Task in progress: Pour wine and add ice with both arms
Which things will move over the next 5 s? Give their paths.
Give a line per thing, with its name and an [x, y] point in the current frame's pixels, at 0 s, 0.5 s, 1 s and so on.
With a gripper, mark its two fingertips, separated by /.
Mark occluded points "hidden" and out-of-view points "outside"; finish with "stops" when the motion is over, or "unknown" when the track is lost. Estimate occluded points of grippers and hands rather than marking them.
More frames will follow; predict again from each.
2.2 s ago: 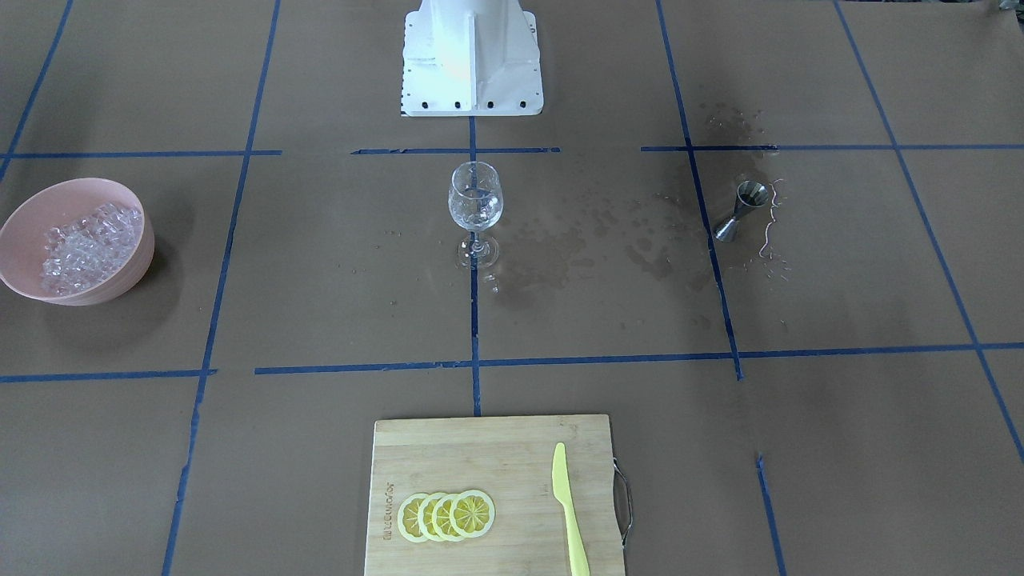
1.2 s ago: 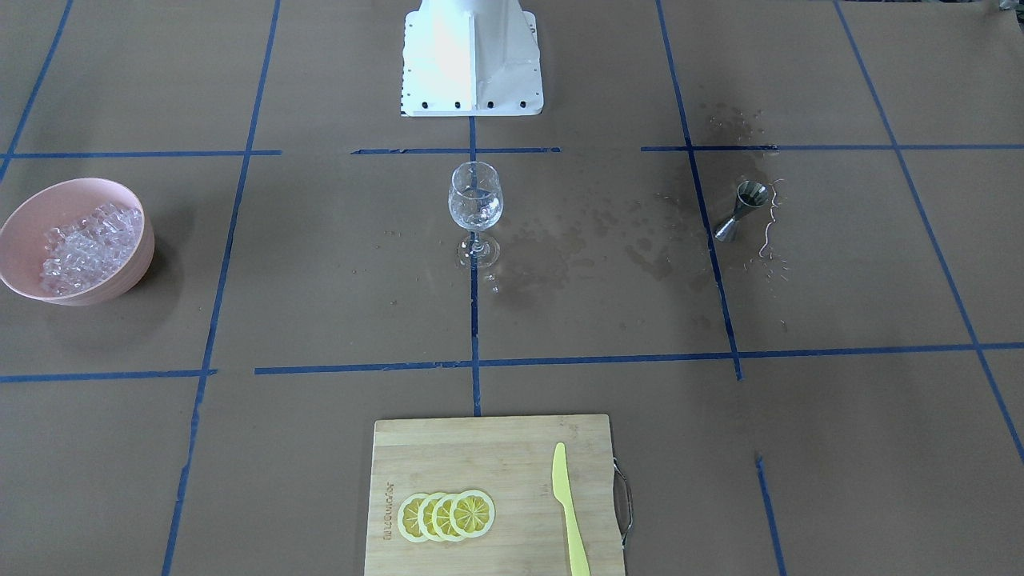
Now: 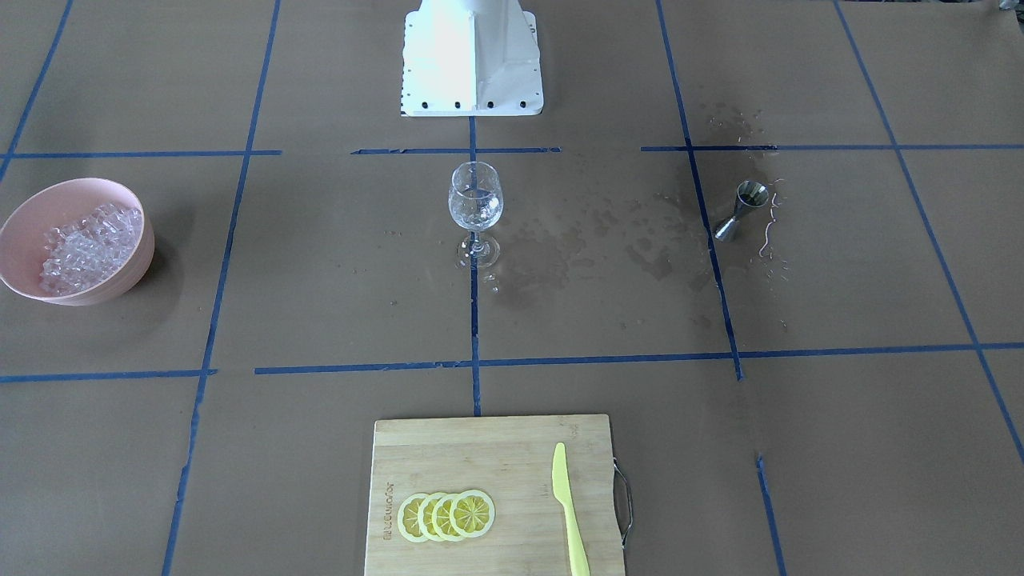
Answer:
robot's left gripper: outside [996, 216]/[924, 185] [896, 222]/[831, 198] [816, 212]/[757, 195] [788, 204]/[733, 191] [771, 210]/[717, 199] [770, 220]/[718, 211] [754, 226]/[723, 221] [746, 226]/[724, 222] stops

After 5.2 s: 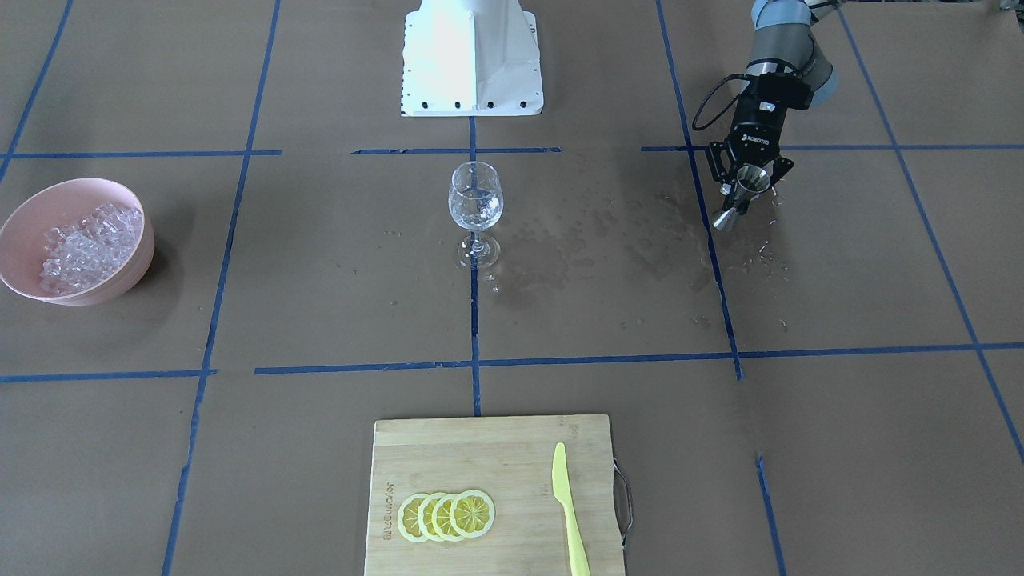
steel jigger: [741, 197] [695, 175] [649, 154] [604, 140] [566, 149] [538, 156] [531, 157] [523, 158] [519, 156] [520, 151] [521, 145]
robot's left gripper: [741, 214]/[728, 211] [703, 185]/[690, 181] [636, 153]/[626, 145] [602, 168]/[594, 157] [559, 183]/[551, 172] [544, 183]/[536, 172] [537, 181]/[531, 171] [528, 179]/[522, 169] [527, 177]/[520, 168] [530, 172]/[523, 163] [531, 163]/[524, 155]

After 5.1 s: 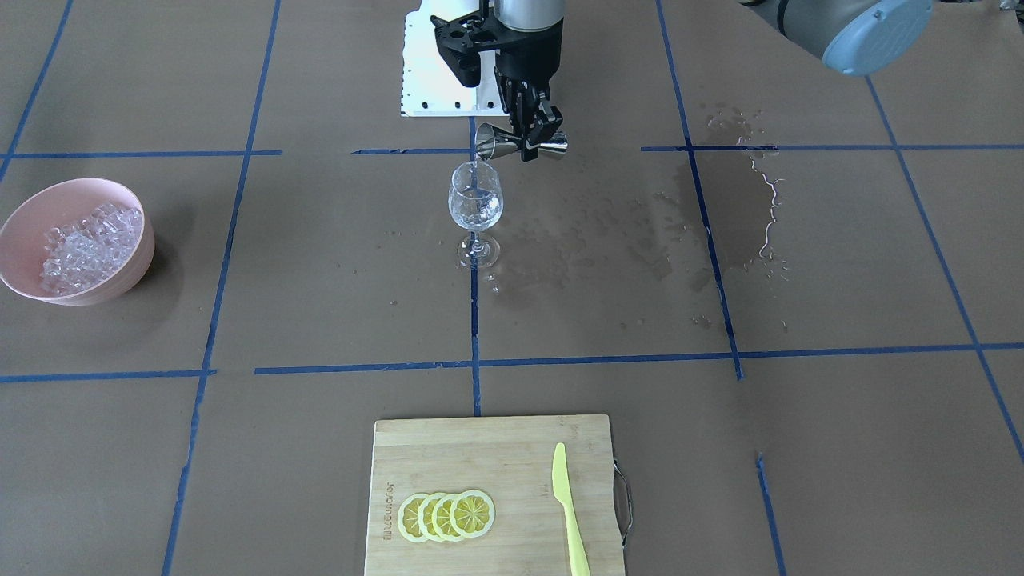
steel jigger: [522, 144] [520, 138] [520, 137] [520, 136] [523, 137] [532, 136] [554, 130] [575, 124] [615, 132] [657, 143] [700, 154]
robot's left gripper: [531, 162]/[524, 153] [531, 155]/[524, 146] [527, 152]/[520, 144] [533, 150]/[527, 142] [539, 152]/[532, 144] [537, 152]/[530, 144] [542, 144]/[535, 136] [580, 139]/[574, 131] [627, 148]/[620, 141] [655, 157]/[644, 149] [698, 173]/[685, 166]

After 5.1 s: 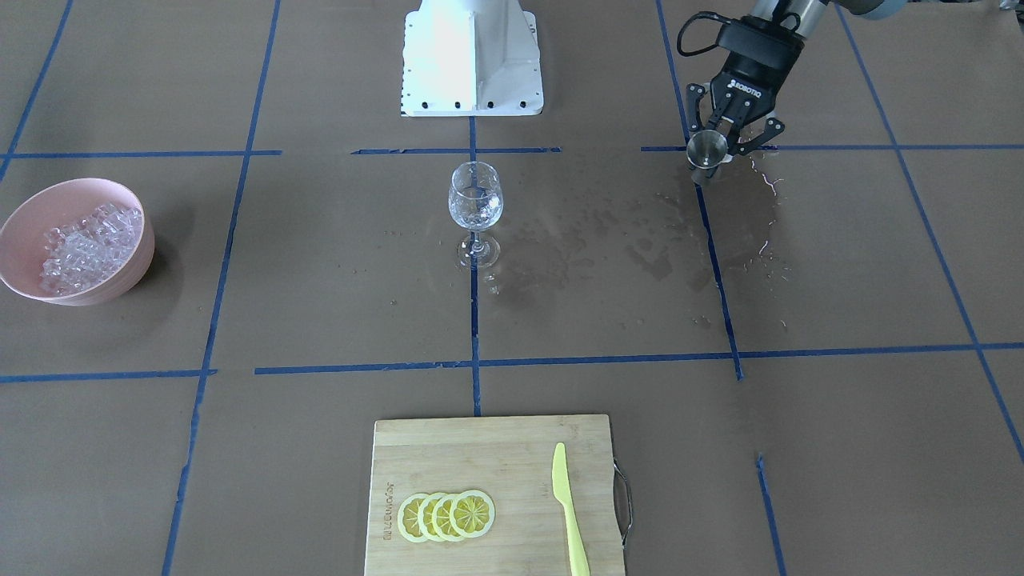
steel jigger: [706, 155] [744, 175] [765, 190] [756, 198] [748, 206] [742, 211] stops
robot's left gripper: [705, 177]/[692, 170] [755, 204]/[741, 200] [764, 211]/[750, 208] [760, 220]/[747, 218] [747, 227]/[735, 225] [742, 227]/[730, 225] [742, 226]/[727, 224] [767, 220]/[715, 213] [787, 210]/[732, 203] [795, 201]/[739, 193] [795, 198]/[735, 185]

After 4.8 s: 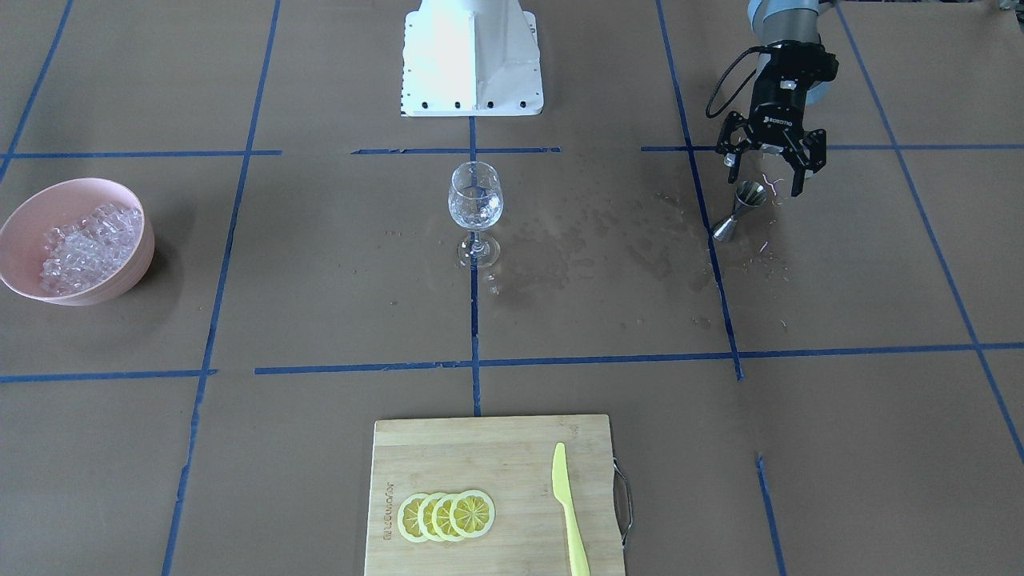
robot's left gripper: [794, 193]/[735, 182] [807, 214]/[743, 202] [868, 261]/[799, 247] [1017, 301]/[933, 285] outside outside outside outside outside stops
robot's right gripper: outside outside outside outside outside outside outside outside outside [38, 215]/outside [74, 217]/[21, 225]

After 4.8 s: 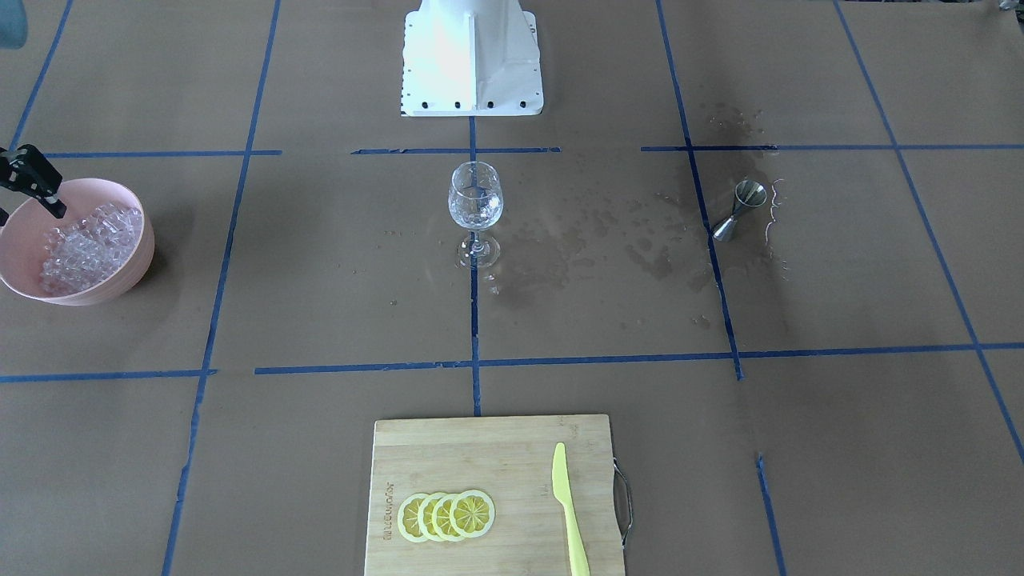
clear ice cube: [77, 240] [77, 240] [77, 240] [77, 240] [77, 240] [77, 240] [77, 240] [113, 227] [151, 214] [234, 196] [363, 173]
robot's right gripper: [62, 214]/[4, 222] [88, 225]/[35, 232] [99, 238]/[50, 245] [101, 239]/[60, 245] [100, 240]/[59, 245] [94, 241]/[60, 246] [88, 242]/[70, 244] [99, 229]/[80, 233] [136, 218]/[116, 223] [260, 195]/[240, 198] [387, 165]/[367, 167]

